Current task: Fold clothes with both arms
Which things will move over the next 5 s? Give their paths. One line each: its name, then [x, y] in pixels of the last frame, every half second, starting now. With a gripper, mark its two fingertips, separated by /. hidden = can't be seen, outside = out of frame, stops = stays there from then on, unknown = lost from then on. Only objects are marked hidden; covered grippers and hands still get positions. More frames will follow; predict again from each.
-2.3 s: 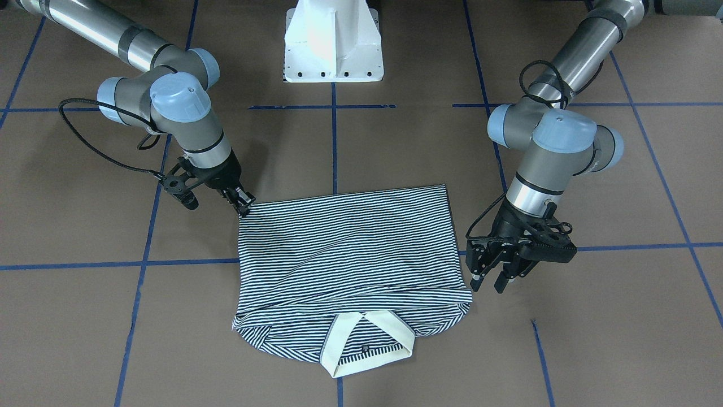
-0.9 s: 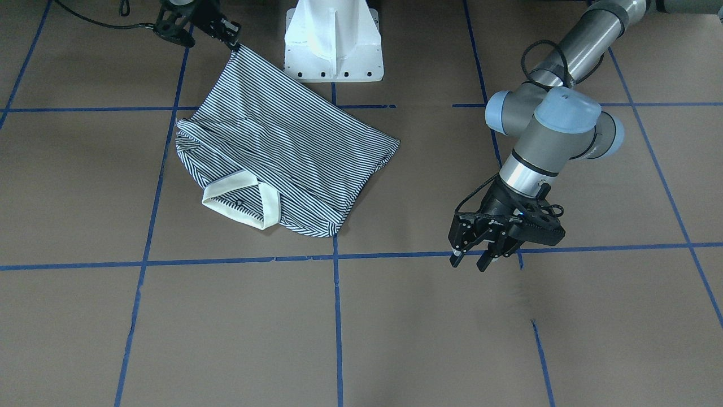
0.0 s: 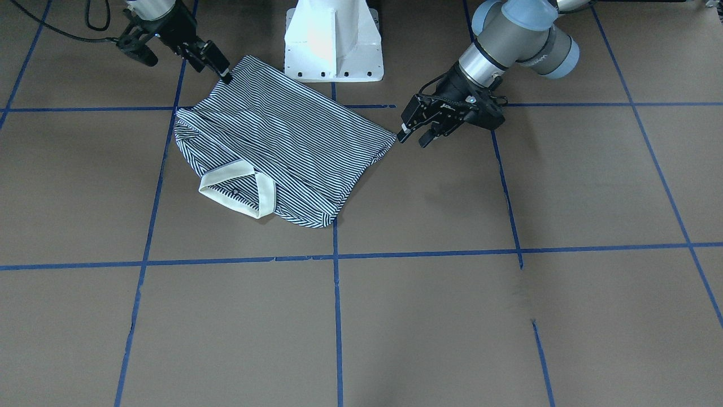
striped shirt with white collar: [278, 148] [278, 148] [278, 148] [278, 148] [278, 148] [278, 148] [278, 148] [293, 166] [314, 192] [335, 217] [341, 223]
robot's left gripper: [420, 149]/[399, 144] [398, 133]/[378, 132] [397, 136]/[379, 137] [398, 137]/[380, 138] [398, 137]/[381, 138] [397, 139]/[382, 140] [391, 140]/[390, 140] [407, 157]/[407, 157] [418, 228]/[418, 228] [428, 300]/[427, 300] [435, 318]/[433, 318]
robot's right gripper: [230, 81]/[204, 70] [214, 119]/[190, 107] [217, 130]/[193, 118] [220, 134]/[196, 122] [221, 135]/[197, 123] [221, 135]/[197, 123] [222, 136]/[197, 124] [225, 139]/[201, 127] [223, 142]/[199, 129] [219, 144]/[195, 132] [219, 147]/[195, 134]

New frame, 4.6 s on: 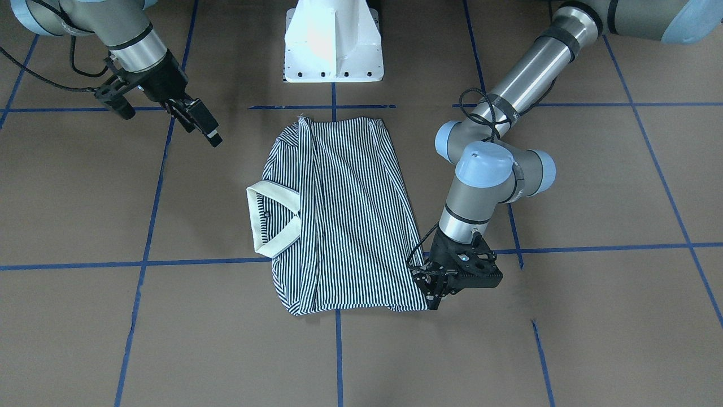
robot's left gripper: [430, 306]/[429, 306] [438, 314]/[431, 314] [436, 244]/[421, 243] [408, 168]/[389, 168] [400, 145]/[380, 144] [396, 140]/[377, 139] [396, 139]/[375, 138] [397, 138]/[375, 137] [400, 138]/[377, 138] [415, 139]/[392, 139] [430, 137]/[406, 137]
robot's right gripper: [218, 144]/[194, 132] [220, 148]/[196, 136] [234, 160]/[209, 147] [235, 166]/[210, 152] [236, 167]/[211, 154] [236, 167]/[212, 154] [237, 168]/[212, 155] [237, 169]/[212, 155] [237, 169]/[212, 155] [237, 168]/[213, 155] [244, 171]/[219, 157]

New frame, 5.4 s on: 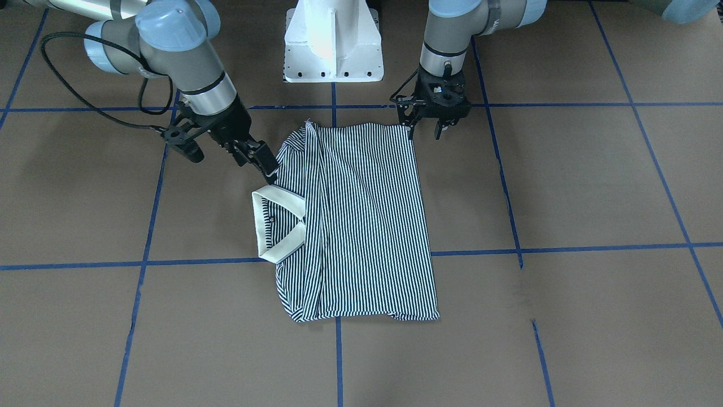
robot's right gripper: [280, 180]/[252, 164] [317, 162]/[285, 149] [327, 142]/[290, 137] [324, 134]/[288, 132] [321, 135]/[285, 134] [303, 139]/[266, 139] [257, 136]/[219, 139] [276, 144]/[237, 147] [320, 170]/[282, 172] [328, 178]/[291, 180] [319, 184]/[281, 185]

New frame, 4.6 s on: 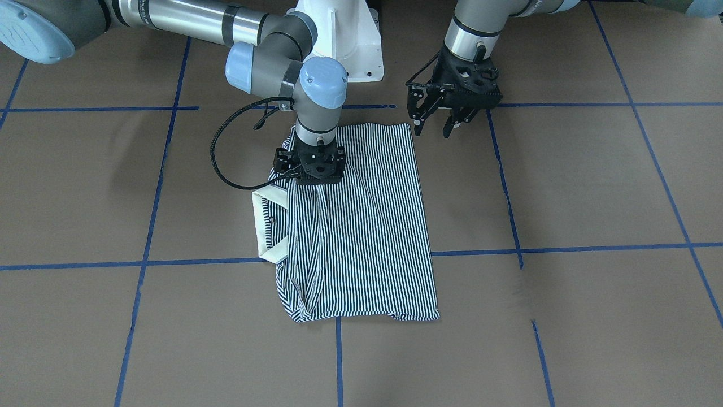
robot's right gripper: [327, 179]/[290, 180] [316, 185]/[278, 186] [280, 188]/[240, 190] [284, 191]/[243, 193] [327, 208]/[286, 209] [332, 223]/[293, 224] [315, 234]/[275, 235] [280, 240]/[238, 243] [284, 214]/[241, 215] [299, 168]/[263, 158] [310, 151]/[285, 138]

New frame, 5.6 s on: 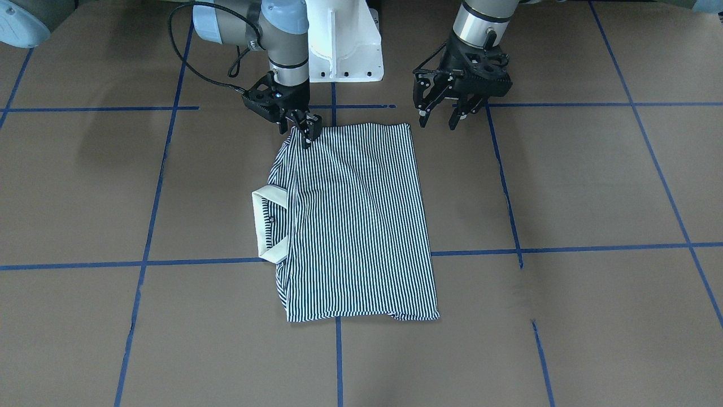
robot's left gripper: [449, 129]/[422, 126] [449, 129]/[422, 126] [449, 129]/[422, 126] [449, 129]/[422, 126] [450, 128]/[422, 125] [449, 127]/[421, 125] [434, 121]/[409, 123] [424, 133]/[401, 136] [418, 131]/[398, 135] [416, 129]/[399, 132] [419, 126]/[402, 129]
robot's right gripper: [308, 148]/[286, 134] [304, 148]/[284, 135] [303, 148]/[285, 136] [302, 148]/[287, 138] [295, 143]/[295, 143] [298, 138]/[298, 138] stops

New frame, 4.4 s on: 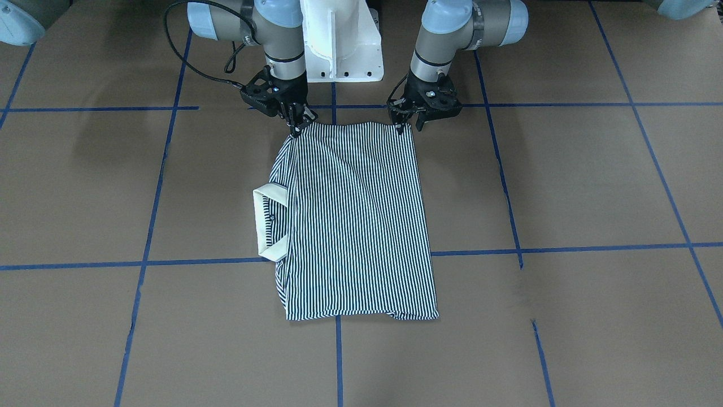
robot's left gripper: [416, 129]/[398, 132] [419, 126]/[402, 129] [417, 126]/[403, 128] [414, 125]/[400, 127] [410, 123]/[401, 124] [404, 122]/[404, 123] [403, 117]/[403, 117] [413, 127]/[402, 129] [414, 129]/[401, 131] [405, 127]/[403, 127] [400, 122]/[400, 122]

